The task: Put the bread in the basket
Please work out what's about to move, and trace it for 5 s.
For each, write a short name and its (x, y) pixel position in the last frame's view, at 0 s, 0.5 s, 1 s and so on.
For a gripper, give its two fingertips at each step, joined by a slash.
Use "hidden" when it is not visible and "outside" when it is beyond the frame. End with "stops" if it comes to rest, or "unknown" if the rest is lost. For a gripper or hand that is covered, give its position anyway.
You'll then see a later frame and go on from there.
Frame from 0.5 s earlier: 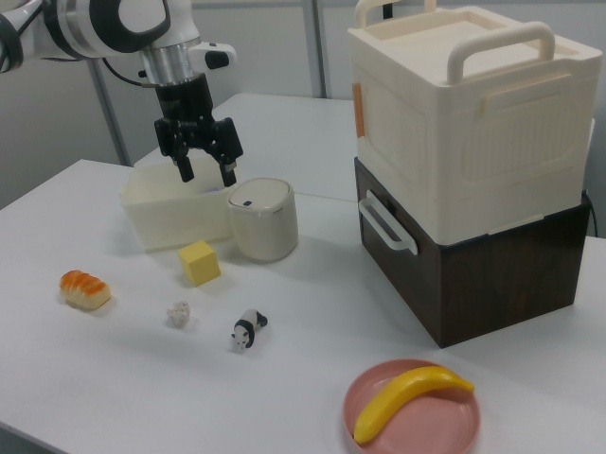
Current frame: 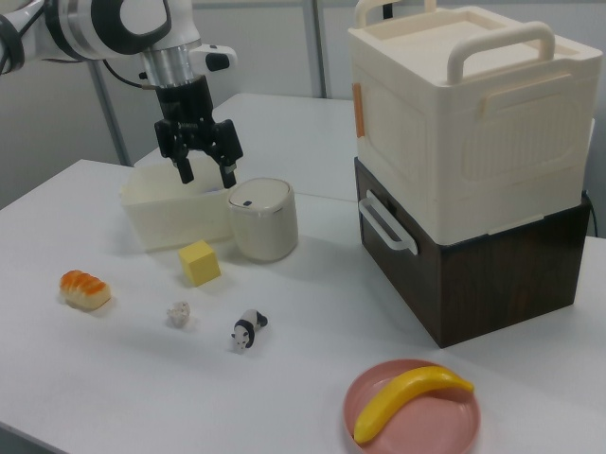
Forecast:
bread roll: (85, 289) (85, 289) (85, 289) (85, 289) (85, 289) (85, 289) (87, 289) (97, 264) (112, 223) (127, 183) (166, 180)
gripper: (231, 185)/(192, 181) (217, 186)/(178, 182) (173, 185)/(132, 183) (107, 211)/(63, 215) (86, 257)/(41, 270) (115, 276)/(74, 296) (120, 284)/(87, 304) (109, 292)/(103, 295) (99, 255)/(96, 256) (112, 205)/(109, 205) (162, 170)/(158, 170)

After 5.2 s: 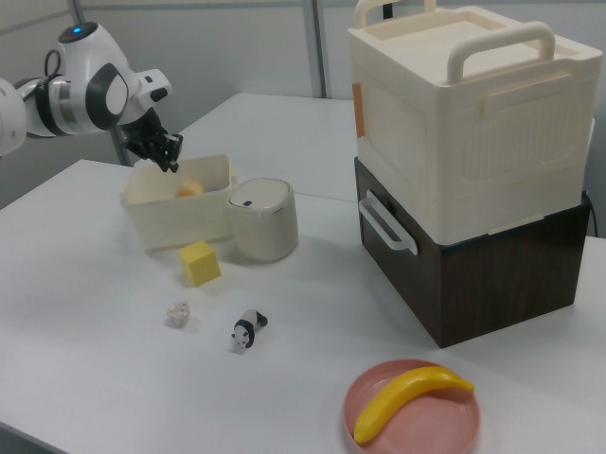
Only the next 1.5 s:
gripper: (176, 170)/(168, 170) (198, 172)/(169, 170) (214, 174)/(179, 169) (223, 188)/(187, 181)

